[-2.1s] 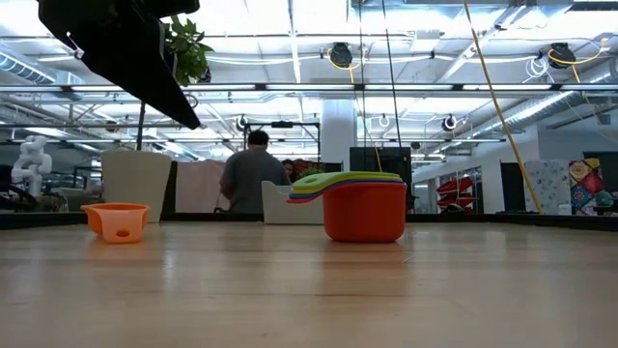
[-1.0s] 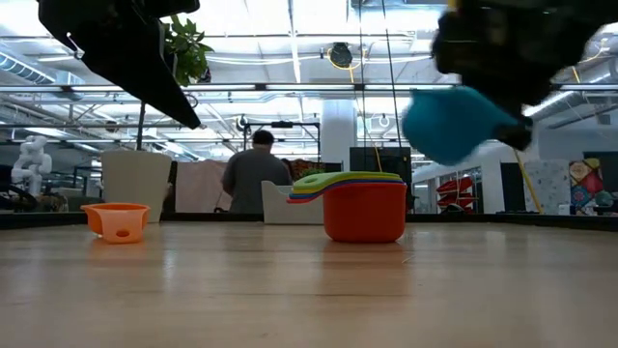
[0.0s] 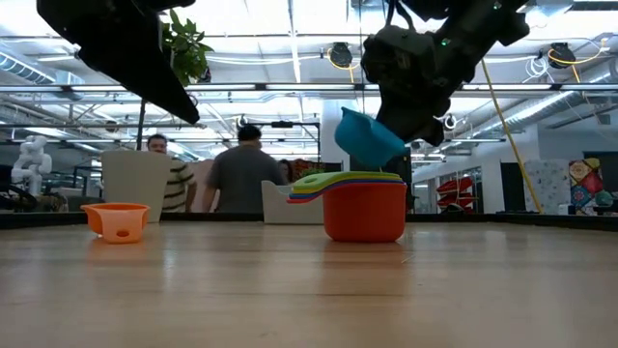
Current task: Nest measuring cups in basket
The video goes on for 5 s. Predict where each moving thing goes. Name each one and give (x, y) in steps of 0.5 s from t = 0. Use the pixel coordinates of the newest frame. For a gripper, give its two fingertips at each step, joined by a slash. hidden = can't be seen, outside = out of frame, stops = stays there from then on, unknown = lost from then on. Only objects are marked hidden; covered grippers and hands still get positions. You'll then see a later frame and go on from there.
teal measuring cup: (369, 138) (369, 148) (370, 159) (373, 169) (376, 179) (378, 185) (378, 185) (378, 185) (363, 186) (358, 186) (355, 185)
robot's left gripper: (199, 122)/(196, 117) (200, 122)/(198, 117) (198, 121)/(196, 116) (196, 120)/(193, 114) (195, 120)/(192, 113) (196, 128)/(196, 123) (205, 127)/(206, 121) (215, 121)/(216, 114) stops
robot's right gripper: (362, 157)/(362, 157) (364, 164)/(364, 164) (362, 163)/(365, 166) (361, 162)/(366, 168) (362, 159)/(371, 171) (462, 152)/(460, 157) (479, 191)/(477, 192) (443, 221)/(443, 221) (402, 188)/(402, 188) (371, 184)/(371, 184) (340, 168)/(340, 168)

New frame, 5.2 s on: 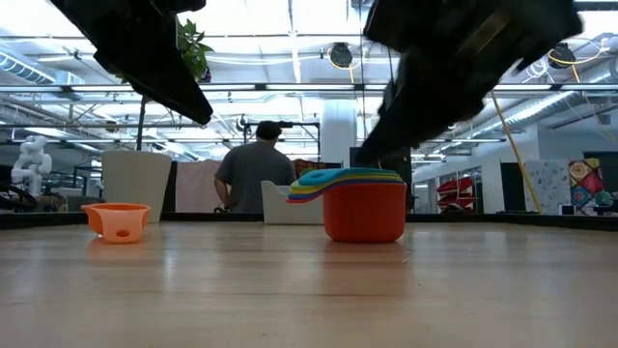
orange measuring cup: (117, 221) (117, 221) (117, 221) (132, 222) (152, 222) (157, 222) (157, 222) (155, 222) (153, 206) (261, 89) (304, 110)
robot's left gripper: (210, 122)/(211, 115) (121, 161)/(124, 171) (104, 156)/(120, 160) (77, 197)/(92, 204) (101, 206)/(119, 207) (136, 185)/(158, 178) (124, 200)/(147, 197) (127, 224)/(143, 225) (164, 213)/(165, 213) (275, 94)/(276, 94) (336, 116)/(336, 115)
robot's right gripper: (355, 162)/(355, 162) (385, 65)/(385, 65) (422, 138)/(422, 139) (457, 129)/(455, 131) (456, 108)/(454, 110) (466, 141)/(464, 142) (479, 164)/(476, 165) (479, 162)/(476, 163) (479, 162)/(476, 163) (496, 172)/(493, 173) (494, 152)/(491, 155)

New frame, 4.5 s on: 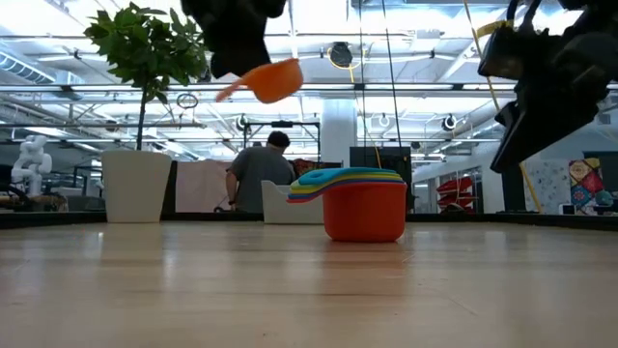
orange measuring cup: (268, 81) (306, 112) (339, 134) (348, 136) (346, 161) (350, 177) stops
robot's left gripper: (278, 94)/(278, 94) (339, 113)/(339, 113) (348, 133)/(349, 133) (350, 147)/(350, 147) (348, 158)/(351, 157) (313, 144)/(316, 143) (134, 96)/(134, 94) outside outside outside outside
robot's right gripper: (496, 170)/(493, 171) (494, 152)/(491, 154) (495, 152)/(492, 154) (494, 151)/(491, 154) (494, 151)/(491, 153) (498, 151)/(495, 153) (502, 171)/(500, 172) (495, 150)/(492, 152) (479, 103)/(475, 108) (479, 100)/(475, 104) (477, 95)/(473, 100)

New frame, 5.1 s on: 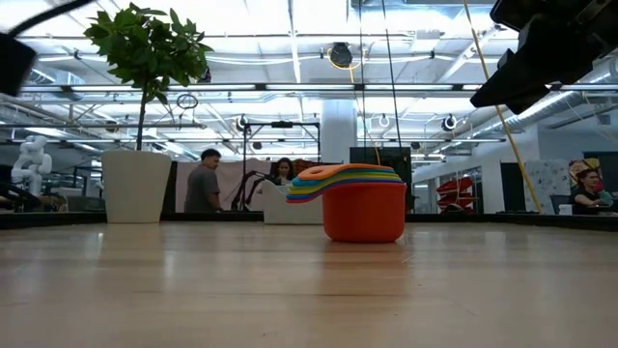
purple measuring cup: hidden (87, 231) (122, 232) (122, 232) (124, 230) (136, 222) (142, 224) (170, 200) (248, 131) (316, 93) (335, 116)
robot's left gripper: outside (78, 212)/(79, 218) (161, 185)/(167, 185) (159, 201)/(163, 205) (151, 229)/(154, 233) (163, 237)/(164, 238) (168, 232)/(168, 233) (188, 198)/(188, 198) (269, 120)/(270, 120) (316, 104)/(317, 103) (324, 120)/(325, 120)
robot's right gripper: (476, 94)/(473, 99) (476, 93)/(472, 98) (477, 93)/(474, 98) (480, 96)/(477, 101) (480, 97)/(477, 102) (479, 97)/(476, 102) (480, 97)/(476, 102) (479, 98)/(476, 103) (482, 115)/(479, 118) stops

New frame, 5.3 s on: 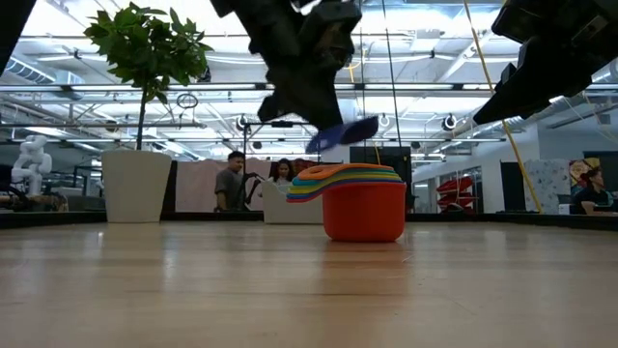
purple measuring cup: (346, 132) (347, 154) (338, 153) (347, 147) (348, 170) (348, 170) (348, 170) (348, 170) (345, 172) (337, 176) (335, 177)
robot's left gripper: (340, 136)/(341, 135) (344, 149)/(345, 149) (336, 150)/(337, 150) (344, 147)/(345, 146) (346, 147)/(350, 143) (319, 155)/(323, 151) (274, 99)/(276, 91) (329, 100)/(362, 57) (346, 160)/(392, 134) (367, 143)/(411, 113) (296, 112)/(321, 99)
robot's right gripper: (478, 115)/(476, 119) (479, 117)/(476, 120) (479, 116)/(476, 119) (479, 116)/(476, 119) (482, 124)/(480, 127) (494, 132)/(490, 136) (507, 160)/(501, 163) (501, 162)/(490, 166) (537, 162)/(513, 168) (547, 147)/(519, 151) (545, 138)/(519, 144)

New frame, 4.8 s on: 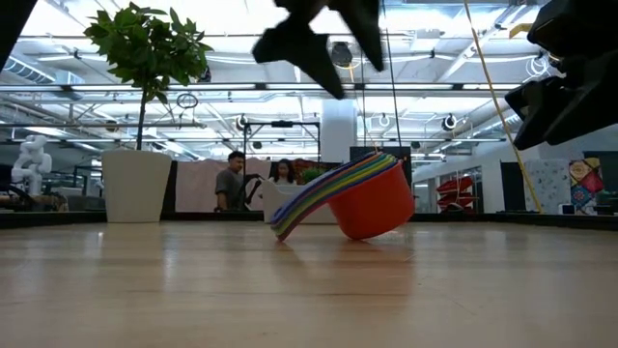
red measuring cup: (365, 204) (365, 204) (367, 204) (366, 204) (366, 204) (365, 204) (368, 203) (354, 193) (317, 143) (295, 117) (300, 123)
blue measuring cup: (360, 197) (360, 197) (362, 197) (361, 197) (361, 197) (360, 197) (363, 196) (350, 187) (314, 137) (292, 113) (298, 119)
yellow measuring cup: (356, 192) (356, 192) (358, 192) (357, 192) (357, 192) (357, 192) (359, 192) (346, 183) (311, 134) (290, 110) (297, 116)
green measuring cup: (352, 188) (352, 188) (354, 188) (353, 188) (353, 188) (353, 188) (356, 188) (342, 178) (308, 130) (289, 107) (296, 113)
teal measuring cup: (349, 183) (349, 183) (351, 183) (350, 183) (350, 183) (349, 183) (352, 183) (339, 173) (306, 126) (287, 104) (295, 110)
orange measuring cup: (343, 179) (343, 179) (345, 179) (344, 179) (344, 179) (343, 179) (346, 179) (334, 170) (303, 124) (285, 102) (294, 107)
purple measuring cup: (335, 177) (335, 177) (337, 177) (336, 177) (336, 177) (335, 177) (339, 176) (328, 168) (299, 122) (282, 100) (292, 105)
robot's left gripper: (345, 101)/(382, 73) (274, 140)/(296, 135) (278, 134)/(301, 136) (276, 171)/(304, 177) (295, 197)/(327, 203) (297, 215)/(325, 222) (306, 228)/(320, 230) (295, 223)/(307, 225) (265, 148)/(272, 149) (255, 124)/(254, 126) (271, 138)/(267, 140)
robot's right gripper: (545, 137)/(518, 143) (546, 138)/(520, 145) (547, 138)/(520, 145) (549, 142)/(522, 148) (549, 143)/(523, 149) (551, 147)/(525, 153) (551, 147)/(525, 152) (550, 146)/(525, 153) (550, 146)/(524, 151) (476, 121)/(464, 123) (449, 112)/(443, 118)

